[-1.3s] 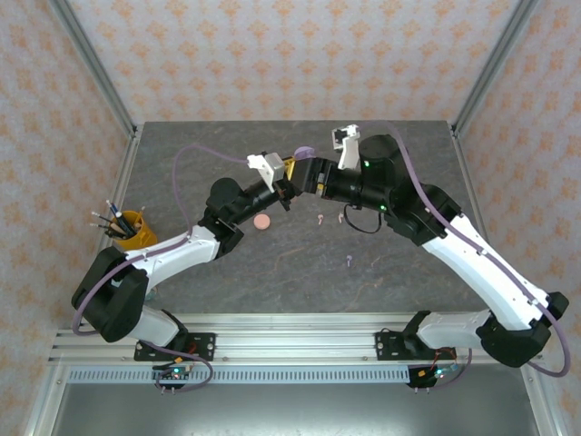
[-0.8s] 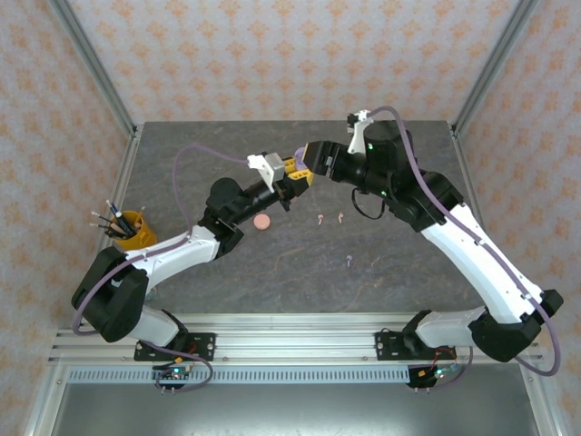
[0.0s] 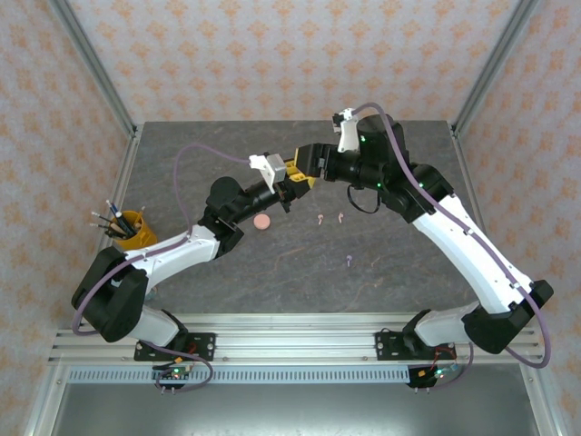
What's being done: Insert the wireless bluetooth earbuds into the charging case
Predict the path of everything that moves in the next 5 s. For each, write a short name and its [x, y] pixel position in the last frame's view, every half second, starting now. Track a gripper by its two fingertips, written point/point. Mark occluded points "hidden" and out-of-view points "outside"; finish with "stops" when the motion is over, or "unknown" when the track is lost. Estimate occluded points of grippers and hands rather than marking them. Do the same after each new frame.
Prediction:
robot's right gripper: [297, 156]/[315, 156] [298, 160]/[314, 159] [302, 169]/[315, 166] [309, 163]/[324, 162] [302, 166]/[316, 167] [298, 166]/[310, 167] [349, 167]/[364, 172] [359, 230]/[373, 236] [347, 251]/[361, 254] [344, 256]/[355, 258] [344, 256]/[354, 258]

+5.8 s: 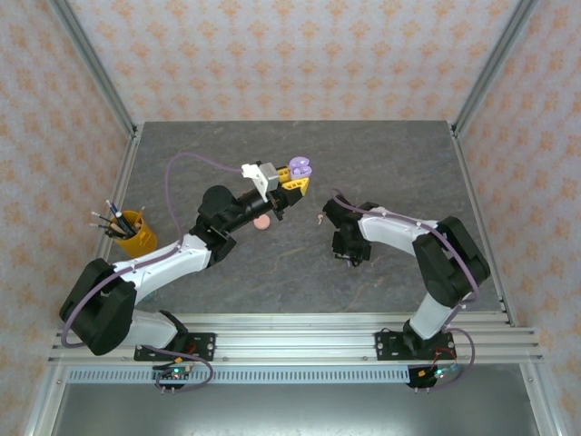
purple charging case: [300, 167] [300, 167] [300, 168] [301, 169] [307, 167] [315, 164] [324, 161] stops
purple earbud: [349, 261] [349, 261] [353, 256] [357, 239] hidden hidden [333, 154] [330, 160] stops
robot's left gripper: [303, 172]/[307, 178] [303, 172]/[307, 178] [303, 173]/[307, 179] [304, 174]/[308, 180] [309, 172]/[313, 177] [322, 169]/[326, 175] [327, 165]/[331, 171] stops
robot's right gripper: [345, 256]/[353, 258] [346, 257]/[352, 258] [350, 252]/[355, 253] [355, 217]/[359, 219] [359, 165]/[363, 168] [348, 144]/[351, 146] [337, 142]/[340, 145] [333, 150]/[336, 153] [333, 151]/[336, 153] [329, 154]/[332, 156] [325, 154]/[335, 160]

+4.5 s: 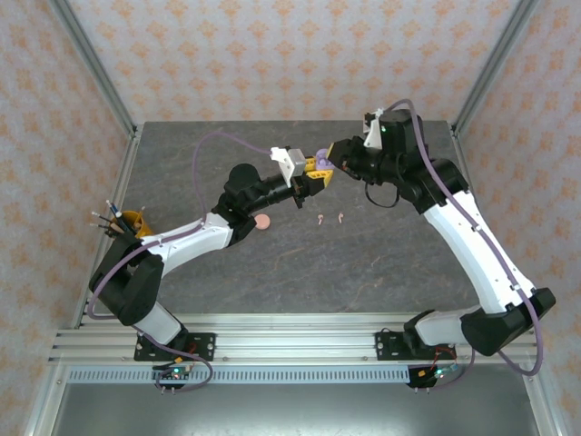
purple charging case: [325, 160] [325, 160] [326, 161] [323, 162] [317, 165] [310, 169] hidden [305, 193] stops
robot's left gripper: [328, 165]/[331, 170] [328, 166]/[331, 172] [328, 166]/[331, 172] [328, 166]/[331, 172] [332, 171]/[335, 177] [317, 170]/[321, 172] [308, 189]/[312, 187] [303, 201]/[312, 197] [279, 181]/[301, 173] [208, 175]/[233, 158] [178, 195]/[196, 171]
robot's right gripper: [329, 154]/[332, 157] [325, 154]/[335, 160] [338, 147]/[350, 154] [323, 143]/[333, 147] [341, 161]/[349, 165] [356, 183]/[364, 187] [352, 188]/[360, 192] [349, 187]/[360, 194] [334, 192]/[352, 200] [277, 203]/[300, 208] [256, 205]/[277, 210]

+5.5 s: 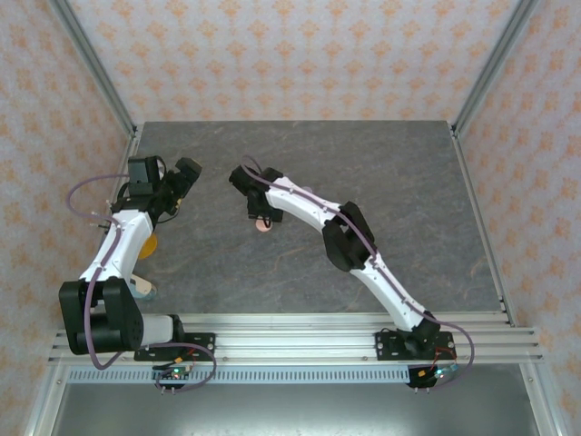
pink charging case: [263, 223] [286, 244] [292, 248] [293, 249] hidden hidden [285, 246] [287, 245] [293, 246] hidden [300, 249]
robot's left gripper: [180, 195]/[197, 170] [195, 195]/[206, 169] [213, 195]/[225, 171] [212, 195]/[227, 172] [211, 192]/[227, 170] [205, 185]/[222, 163] [202, 185]/[220, 164] [203, 182]/[219, 159] [207, 186]/[217, 160] [207, 186]/[217, 159] [210, 191]/[223, 166]
robot's right gripper: [260, 215]/[274, 217] [285, 238]/[302, 240] [287, 234]/[311, 233] [283, 247]/[306, 245] [271, 253]/[292, 254] [269, 244]/[290, 237] [277, 252]/[295, 242] [278, 250]/[293, 243] [292, 248]/[305, 246] [291, 249]/[312, 249] [295, 245]/[315, 244]

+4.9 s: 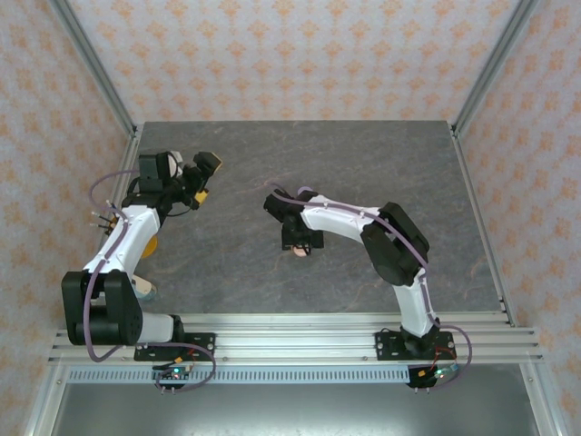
pink charging case: [300, 249] [300, 249] [300, 249] [300, 249] [300, 247] [301, 237] [301, 223] [299, 216] [298, 213] stops
robot's left gripper: [208, 190]/[220, 164] [212, 192]/[226, 168] [213, 192]/[228, 168] [214, 192]/[230, 169] [216, 196]/[232, 173] [230, 211]/[248, 192] [253, 225]/[273, 215] [272, 228]/[289, 223] [284, 217]/[297, 213] [290, 214]/[301, 210] [295, 211]/[301, 209]
robot's right gripper: [294, 245]/[314, 244] [294, 247]/[313, 247] [295, 248]/[313, 249] [294, 248]/[312, 251] [297, 248]/[311, 250] [296, 232]/[309, 238] [298, 216]/[308, 225] [298, 209]/[307, 219] [295, 207]/[302, 218] stops

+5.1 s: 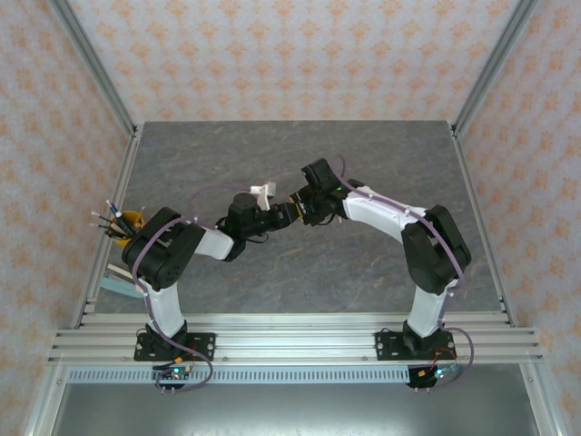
pink charging case: [298, 210] [299, 209] [302, 202] [305, 196] [306, 194] [307, 196] [306, 195] [310, 191] [312, 191] [313, 194] [314, 195]
robot's left gripper: [296, 210]/[301, 209] [298, 210]/[301, 209] [298, 208]/[302, 206] [301, 204]/[304, 203] [305, 197]/[308, 197] [306, 200]/[309, 200] [305, 197]/[308, 198] [307, 194]/[310, 195] [311, 194]/[313, 195] stops
robot's right gripper: [294, 203]/[300, 214] [297, 202]/[303, 214] [298, 200]/[303, 212] [327, 178]/[336, 198] [323, 195]/[337, 203] [316, 194]/[328, 200] [317, 201]/[328, 208] [322, 195]/[331, 200] [321, 202]/[328, 205] [322, 199]/[329, 201] [321, 195]/[328, 197]

